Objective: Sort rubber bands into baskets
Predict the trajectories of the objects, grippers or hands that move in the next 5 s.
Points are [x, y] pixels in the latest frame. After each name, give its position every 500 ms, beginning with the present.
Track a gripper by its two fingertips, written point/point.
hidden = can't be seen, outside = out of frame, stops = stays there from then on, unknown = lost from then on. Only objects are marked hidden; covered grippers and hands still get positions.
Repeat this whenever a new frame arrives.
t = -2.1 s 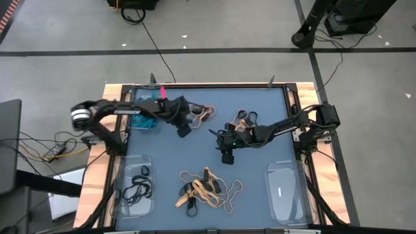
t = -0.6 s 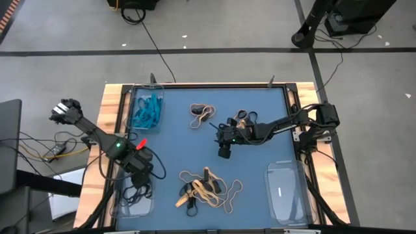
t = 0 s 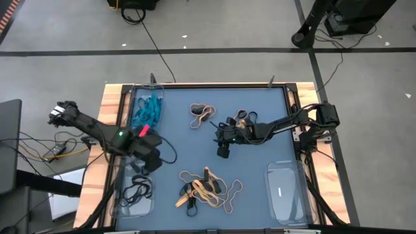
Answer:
black rubber band: [198, 110] [198, 110] hidden hidden hidden hidden [196, 107] [183, 119] hidden hidden [140, 176]
robot's left gripper: [154, 147]/[157, 153] [186, 122]/[189, 129] [197, 109]/[201, 114] [198, 103]/[201, 108] [199, 105]/[203, 111] [197, 106]/[200, 111] [196, 107]/[196, 107] [183, 119]/[183, 119] [162, 145]/[162, 146] [147, 164]/[147, 165] [137, 166]/[139, 170]

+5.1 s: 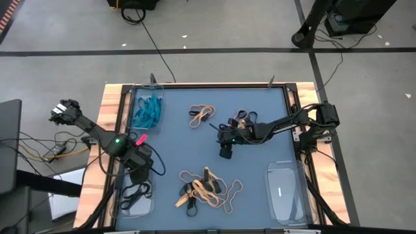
robot's left gripper: [135, 165]/[138, 170] [151, 150]/[154, 156] [176, 129]/[178, 135] [190, 108]/[192, 114] [192, 107]/[194, 112] [194, 113]/[195, 114] [191, 108]/[191, 109] [169, 135]/[169, 136] [149, 161]/[149, 162] [137, 164]/[140, 168] [135, 160]/[140, 169]

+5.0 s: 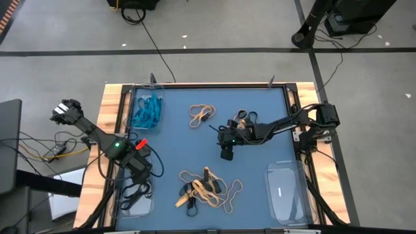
robot's left gripper: [135, 160]/[140, 169] [132, 163]/[136, 171] [138, 154]/[142, 162] [175, 130]/[179, 137] [198, 115]/[202, 121] [205, 119]/[209, 125] [202, 113]/[206, 118] [201, 116]/[204, 119] [202, 119]/[202, 119] [193, 133]/[193, 133] [158, 160]/[158, 160]

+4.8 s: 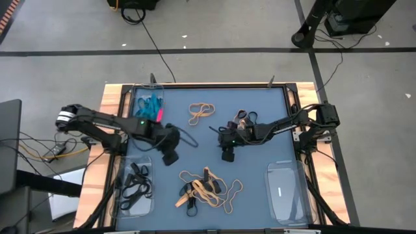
black rubber band: [242, 114] [242, 114] [242, 114] [242, 114] hidden hidden hidden hidden hidden [213, 128] [211, 129]
robot's left gripper: [172, 149]/[172, 149] [143, 172]/[143, 172] [133, 167]/[134, 171] [137, 160]/[140, 166] [161, 148]/[163, 155] [180, 139]/[182, 146] [193, 129]/[195, 136] [197, 123]/[200, 129] [205, 124]/[207, 129] [208, 127]/[210, 132] [210, 130]/[212, 134]
robot's right gripper: [218, 147]/[219, 140] [217, 148]/[218, 141] [219, 148]/[220, 141] [224, 149]/[225, 143] [241, 119]/[244, 113] [244, 110]/[248, 106] [244, 113]/[248, 109] [243, 116]/[245, 114] [227, 122]/[227, 122] [212, 125]/[212, 124] [210, 126]/[210, 125]

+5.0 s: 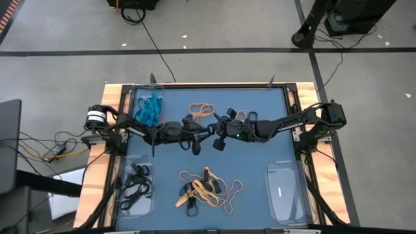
black rubber band: [211, 129] [212, 129] [200, 135] [188, 140] [166, 154] [146, 169] hidden hidden hidden [138, 177] [138, 177]
robot's left gripper: [210, 130]/[212, 134] [211, 134]/[211, 134] [207, 134]/[207, 134] [193, 140]/[193, 140] [168, 157]/[168, 157] [150, 161]/[150, 161] [135, 166]/[135, 166] [137, 172]/[140, 177] [157, 154]/[159, 161] [169, 147]/[171, 154] [178, 146]/[180, 153]
robot's right gripper: [210, 126]/[210, 125] [210, 127]/[210, 126] [216, 132]/[218, 126] [230, 142]/[231, 136] [240, 139]/[242, 133] [240, 137]/[241, 131] [238, 132]/[240, 126] [239, 133]/[241, 126] [248, 126]/[252, 121] [251, 127]/[254, 123] [250, 128]/[252, 125]

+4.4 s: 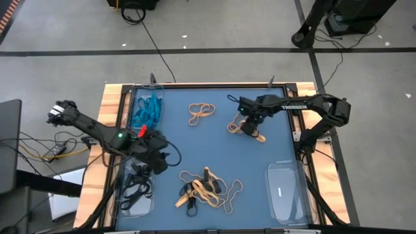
black rubber band: [249, 122] hidden hidden hidden [221, 153] [216, 155] [215, 157] [214, 157] [201, 152] [176, 159] [148, 177]
robot's left gripper: [167, 147]/[170, 154] [177, 146]/[179, 153] [186, 143]/[188, 150] [197, 140]/[199, 148] [206, 144]/[208, 151] [213, 149]/[214, 157] [214, 151]/[214, 157] [214, 155]/[214, 155] [202, 146]/[202, 147] [177, 151]/[177, 151] [153, 166]/[153, 166]
robot's right gripper: [251, 125]/[255, 121] [250, 128]/[252, 125] [250, 128]/[250, 127] [231, 140]/[231, 140] [223, 158]/[223, 158] [219, 160]/[219, 160] [218, 164]/[218, 164] [216, 162]/[216, 161] [225, 148]/[225, 143] [242, 125]/[245, 121] [247, 115]/[250, 112]

